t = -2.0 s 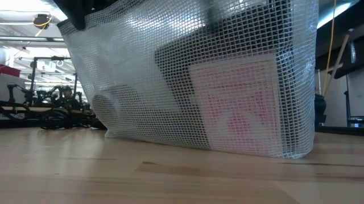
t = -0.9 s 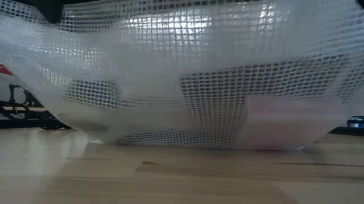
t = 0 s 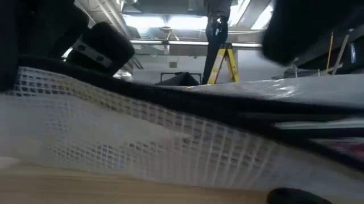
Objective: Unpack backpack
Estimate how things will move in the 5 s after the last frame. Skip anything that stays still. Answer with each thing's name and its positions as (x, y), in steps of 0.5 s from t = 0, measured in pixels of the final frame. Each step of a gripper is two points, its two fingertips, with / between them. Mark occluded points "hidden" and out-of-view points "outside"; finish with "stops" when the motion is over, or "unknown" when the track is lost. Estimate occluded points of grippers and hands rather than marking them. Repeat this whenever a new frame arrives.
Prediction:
white mesh zipper pouch: (191, 125) (188, 116) (191, 131) (191, 133) (191, 133) (191, 136) (191, 133) (193, 111) (210, 96) (227, 95) (239, 98)
silver desktop calculator: (293, 133) (296, 139) (296, 145) (296, 145) (296, 145) (296, 145) (287, 143) (290, 131) (282, 125) (280, 125) (288, 125)
small black cylindrical speaker: (102, 139) (102, 139) hidden hidden hidden (74, 136) (77, 130) (100, 116) (135, 111) (149, 111) (163, 112)
pink and white card box: (336, 150) hidden (321, 160) (321, 160) (321, 160) (318, 162) (313, 164) hidden hidden hidden hidden
left gripper: (3, 92)/(10, 85) (0, 96)/(0, 88) (0, 85)/(17, 74) outside (26, 7)/(125, 48) (27, 138)/(125, 116) (68, 124)/(88, 93) (156, 71)/(152, 60) (216, 41)/(210, 32) (237, 35)/(231, 28) (254, 46)/(249, 38)
right gripper: (279, 63)/(270, 56) (176, 61)/(162, 45) (198, 54)/(185, 44) (196, 76)/(185, 68) (257, 91)/(245, 79) (284, 93)/(267, 79) (286, 88)/(269, 78) outside (313, 103)/(304, 95) (319, 106)/(310, 100) (321, 112)/(313, 107)

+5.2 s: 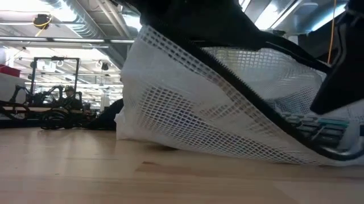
white mesh zipper pouch: (243, 99) (256, 105) (258, 106) (257, 104) stops
silver desktop calculator: (293, 126) (300, 125) (301, 124) (301, 124) (297, 123) (294, 122) (290, 122) stops
small black cylindrical speaker: (168, 112) (182, 114) (187, 115) (188, 114) (188, 115) (190, 116) (191, 116) (191, 116) (191, 116) (189, 116) (187, 116)
pink and white card box: hidden hidden (313, 108) (313, 108) hidden hidden hidden hidden (304, 109) hidden hidden
left gripper: (259, 50)/(254, 42) (265, 58)/(261, 51) (268, 59)/(264, 52) (270, 58)/(266, 50) (270, 57)/(266, 50) (270, 57)/(266, 50) (270, 57)/(266, 50) (270, 57)/(266, 50) (270, 57)/(266, 50) (270, 58)/(266, 51) (270, 60)/(266, 52)
right gripper: (320, 114)/(312, 109) (309, 114)/(303, 108) (286, 82)/(280, 76) (325, 91)/(296, 69) (323, 109)/(297, 83) (308, 126)/(291, 101) (293, 143)/(286, 119) (303, 127)/(300, 111) (323, 143)/(319, 130) (311, 143)/(305, 132) (300, 138)/(291, 129)

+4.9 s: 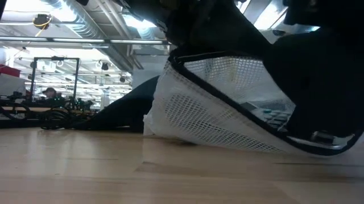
white mesh zipper pouch: (255, 103) (256, 106) (256, 108) (257, 111) (260, 113) (264, 113) (263, 115) stops
silver desktop calculator: (290, 122) (290, 125) (290, 129) (286, 131) (281, 131) (300, 131) (298, 132) (295, 134) (293, 136) (293, 138) (284, 137)
small black cylindrical speaker: (188, 116) (187, 116) (186, 116) (186, 116) (199, 118) (214, 120) stops
left gripper: (270, 60)/(266, 52) (270, 60)/(266, 53) (269, 61)/(265, 53) (268, 62)/(265, 54) (267, 62)/(264, 55) (268, 62)/(265, 55) (265, 68)/(262, 60) (262, 71)/(259, 63) (261, 71)/(258, 63) (266, 70)/(263, 62) (265, 73)/(262, 65)
right gripper: (296, 138)/(287, 129) (315, 137)/(307, 129) (334, 137)/(326, 128) (338, 139)/(330, 130) (283, 132)/(275, 123) (303, 122)/(281, 104) (313, 145)/(290, 121) (275, 145)/(262, 127) (242, 134)/(234, 125) (307, 111)/(289, 96) (305, 131)/(293, 121)

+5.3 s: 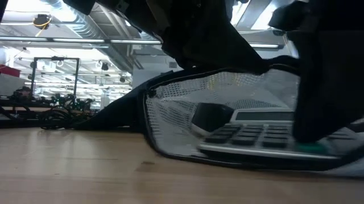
white mesh zipper pouch: (262, 118) (250, 125) (252, 125) (253, 125) (252, 127) (250, 129) (234, 126) (230, 124) (230, 122) (232, 121) (234, 121)
silver desktop calculator: (279, 136) (247, 142) (255, 143) (262, 144) (263, 144) (264, 144) (246, 142) (227, 140) (209, 137) (201, 136) (199, 136)
small black cylindrical speaker: (212, 121) (200, 118) (200, 118) (200, 119) (201, 120) (202, 122) (181, 120) (171, 119) (165, 117) stops
left gripper: (264, 75)/(262, 67) (253, 66)/(253, 58) (253, 69)/(255, 61) (254, 72)/(256, 63) (254, 75)/(256, 67) (254, 79)/(256, 71) (191, 55)/(188, 46) (155, 74)/(140, 71) (129, 106)/(101, 109) (127, 110)/(101, 121) (142, 96)/(126, 115)
right gripper: (304, 143)/(296, 137) (246, 148)/(235, 140) (299, 125)/(281, 115) (341, 105)/(318, 95) outside outside outside outside (330, 139)/(330, 116) (325, 139)/(324, 117) (316, 138)/(315, 118)

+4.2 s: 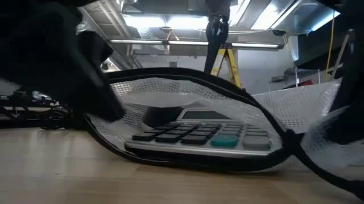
white mesh zipper pouch: (230, 121) (232, 121) (234, 122) (236, 122) (238, 122) (240, 122) (241, 121) (240, 117) (239, 113) (239, 109) (239, 106)
silver desktop calculator: (202, 136) (200, 136) (198, 136) (195, 136) (192, 135) (188, 134) (185, 130) (187, 117) (188, 105) (189, 102) (190, 98)
pink and white card box: hidden hidden hidden hidden hidden hidden (303, 140) (310, 141) (315, 141) (313, 140) (311, 139)
left gripper: (118, 119)/(85, 125) (133, 105)/(111, 119) (148, 91)/(136, 113) (160, 82)/(156, 109) (161, 92)/(152, 117) (162, 103)/(148, 125) (165, 106)/(146, 129) (172, 76)/(154, 114) (178, 56)/(160, 102) (180, 73)/(163, 103) (182, 90)/(166, 104)
right gripper: (330, 139)/(330, 116) (321, 138)/(320, 117) (313, 138)/(311, 118) (302, 137)/(299, 119) (282, 135)/(278, 118) (262, 133)/(257, 117) (245, 131)/(240, 117) (240, 134)/(236, 120) (236, 136)/(233, 121) (235, 135)/(234, 119) (235, 134)/(235, 117)

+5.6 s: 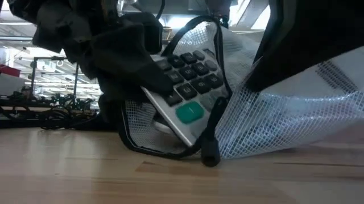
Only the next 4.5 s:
white mesh zipper pouch: (242, 95) (250, 92) (250, 92) (249, 93) (247, 94) (246, 95) stops
silver desktop calculator: (185, 92) (155, 96) (85, 93) (77, 96) (68, 98) (60, 101) (54, 107) (48, 114) (47, 118) (48, 121)
small black cylindrical speaker: (174, 116) hidden (179, 114) stops
pink and white card box: (304, 129) (296, 126) (290, 125) (289, 124) (288, 124) stops
left gripper: (171, 92)/(158, 100) (100, 83)/(86, 99) (13, 78)/(3, 93) (18, 83)/(8, 96) (23, 88)/(12, 98) (28, 92)/(17, 101) (29, 94)/(16, 105) (29, 96)/(15, 109) (18, 93)/(8, 109) (3, 89)/(0, 108)

